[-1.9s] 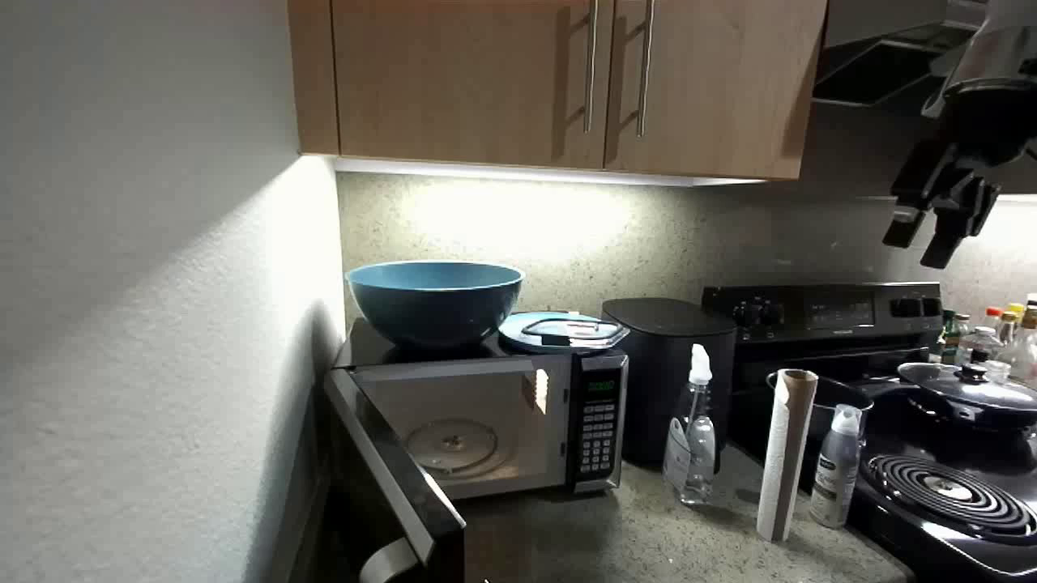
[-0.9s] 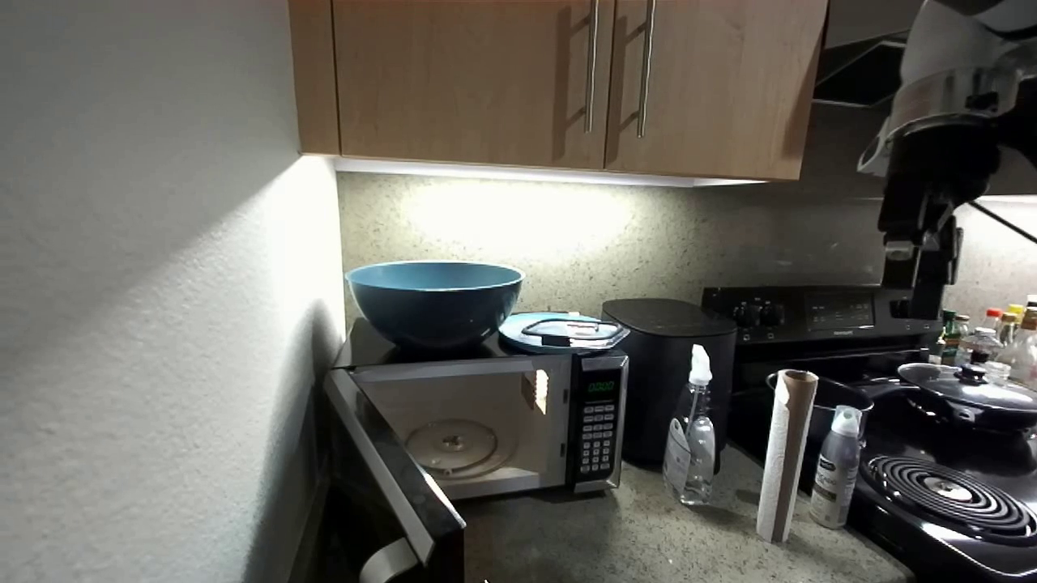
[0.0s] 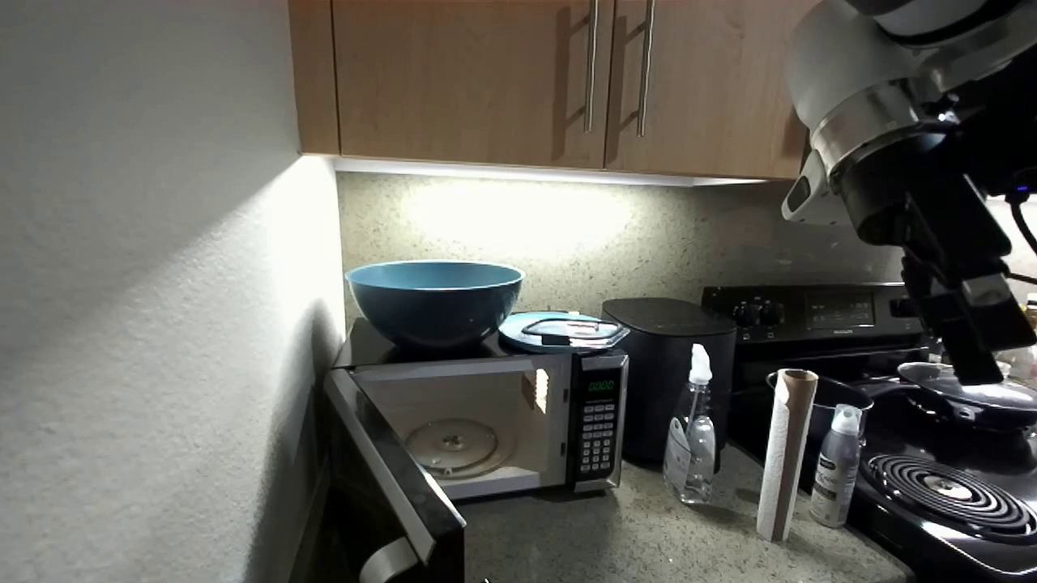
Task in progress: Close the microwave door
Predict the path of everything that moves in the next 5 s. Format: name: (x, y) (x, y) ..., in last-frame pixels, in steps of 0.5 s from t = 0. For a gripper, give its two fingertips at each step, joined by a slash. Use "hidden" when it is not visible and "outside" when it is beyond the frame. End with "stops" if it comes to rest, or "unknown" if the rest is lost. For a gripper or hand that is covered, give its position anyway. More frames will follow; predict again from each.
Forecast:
microwave door: (379, 521) (379, 521) (379, 521) (379, 521) (368, 525) (353, 529) (355, 529) (353, 528) (342, 530) (333, 532) (352, 528)
gripper: (989, 384)/(1011, 353) (788, 426)/(806, 438) (706, 513)/(722, 553) (612, 501)/(617, 546) outside outside outside outside outside outside outside

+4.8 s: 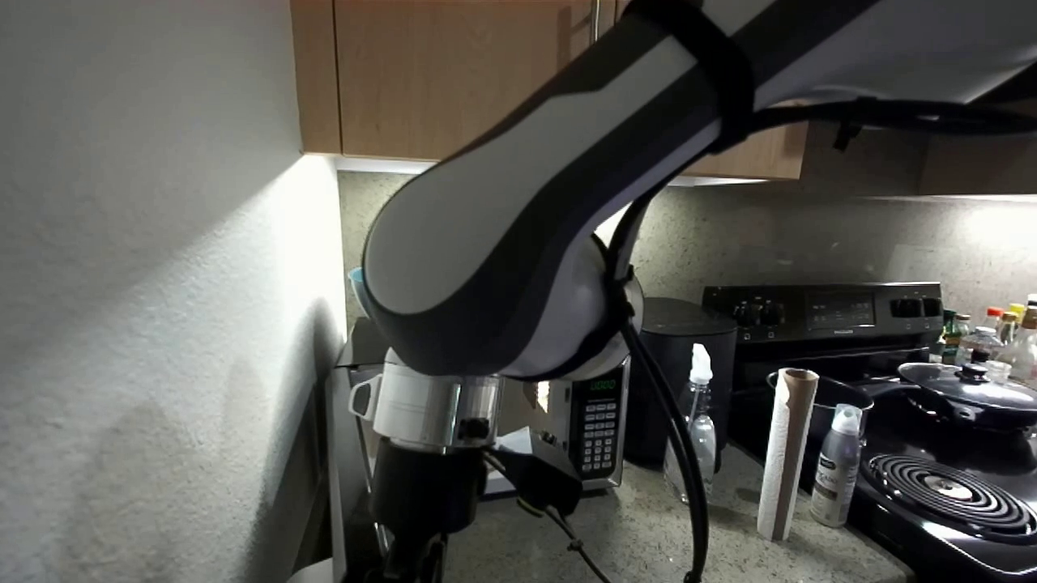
microwave door: (340, 531) (371, 524) (397, 513) (413, 507) (406, 510) (400, 513) (401, 513) (405, 512) (411, 508) (418, 504) (421, 502)
gripper: outside outside (496, 460)/(458, 489) (495, 458)/(457, 486) (507, 475)/(470, 503) (545, 560)/outside (533, 555)/(494, 578) (536, 541)/(498, 570) (544, 528)/(507, 560) (538, 465)/(493, 474) (530, 425)/(484, 429)

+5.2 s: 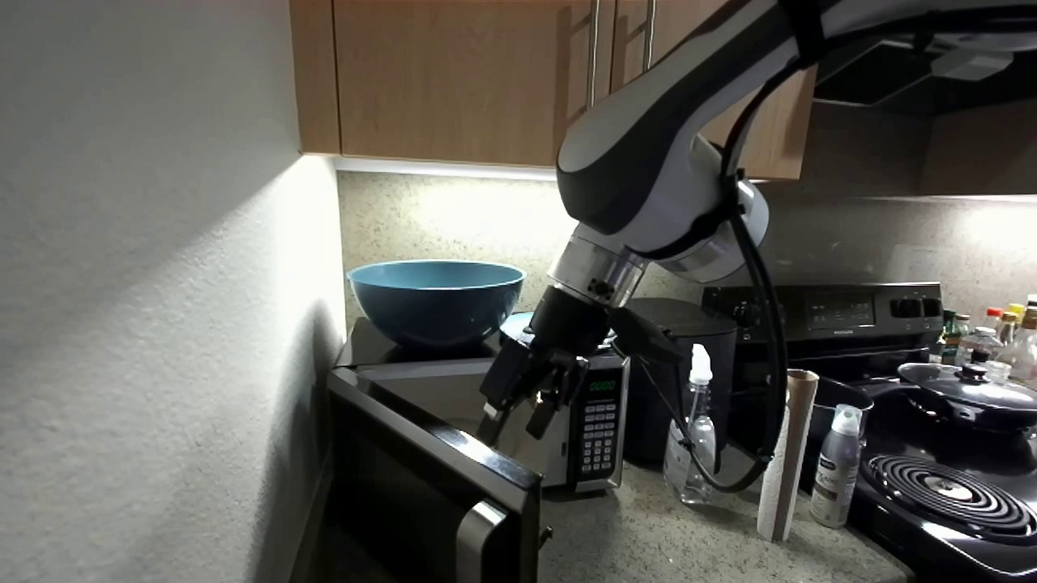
gripper: (532, 436)/(485, 440) (536, 468)/(491, 476) (550, 450)/(507, 463) (533, 463)/(489, 479) (527, 494)/(487, 515) (573, 489)/(551, 532) (590, 466)/(568, 508) (596, 462)/(574, 500) (672, 490)/(644, 524) (686, 495)/(657, 529) (657, 543)/(620, 581)

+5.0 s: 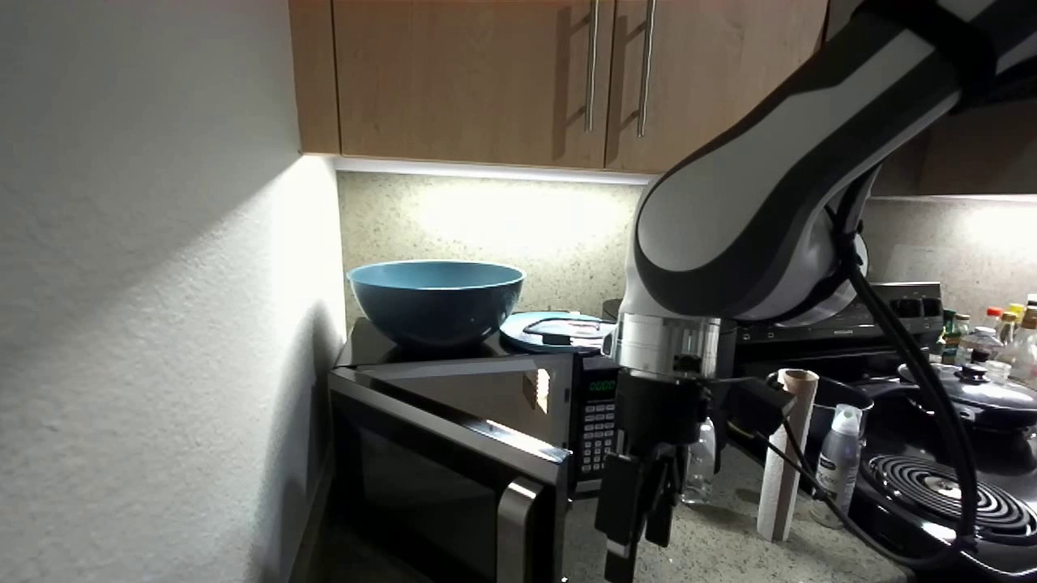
microwave door: (436, 491) (436, 491) (436, 491) (438, 489) (449, 478) (457, 462) (460, 449) stops
gripper: (657, 543)/(620, 581) outside outside outside (565, 581)/outside (583, 533)/outside (554, 431)/(512, 472) (527, 320)/(481, 350) (524, 320)/(476, 349) (540, 433)/(488, 465) (542, 400)/(498, 426)

